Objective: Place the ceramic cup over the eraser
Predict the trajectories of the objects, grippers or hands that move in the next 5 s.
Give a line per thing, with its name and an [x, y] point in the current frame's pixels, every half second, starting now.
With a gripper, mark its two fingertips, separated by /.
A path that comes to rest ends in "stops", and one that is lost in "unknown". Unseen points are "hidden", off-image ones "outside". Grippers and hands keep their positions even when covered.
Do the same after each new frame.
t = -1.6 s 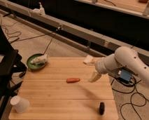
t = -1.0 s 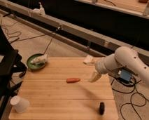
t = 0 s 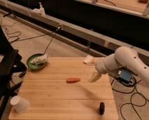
robot's right gripper: [89, 81]/[88, 65] [87, 85]/[85, 69] [79, 96]/[73, 80] [66, 103]/[61, 89] [54, 110]/[50, 95] [45, 118]/[40, 103] [45, 118]/[40, 103] [40, 111]/[35, 96] [32, 106]/[26, 91] [27, 105]/[20, 92] [23, 106]/[16, 93]

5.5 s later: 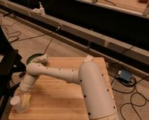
white ceramic cup: [20, 104] [20, 105] [19, 105] [19, 102] [25, 91] [30, 79] [37, 69] [40, 68] [43, 67] [63, 68] [78, 75]
robot's right gripper: [22, 109]/[15, 97] [19, 109]/[14, 102] [16, 106]/[16, 105] [16, 102]/[15, 102] [18, 94]/[18, 93] [25, 81]/[25, 80] [39, 67]/[38, 66] [39, 66]/[39, 65] [42, 66]/[42, 65] [64, 65]/[64, 64] [80, 72]/[80, 71]

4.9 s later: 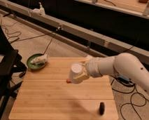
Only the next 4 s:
white ceramic cup: [76, 73] [87, 81] [90, 84] [93, 86] [97, 89] [106, 92] [111, 97] [109, 102] [106, 104]
robot's right gripper: [77, 71]/[78, 70] [89, 78]/[89, 77] [96, 84]/[97, 82] [96, 84]/[97, 83] [101, 83]/[101, 82] [109, 87]/[110, 86] [113, 93]/[114, 92] [112, 98]/[112, 97] [108, 101]/[109, 99]

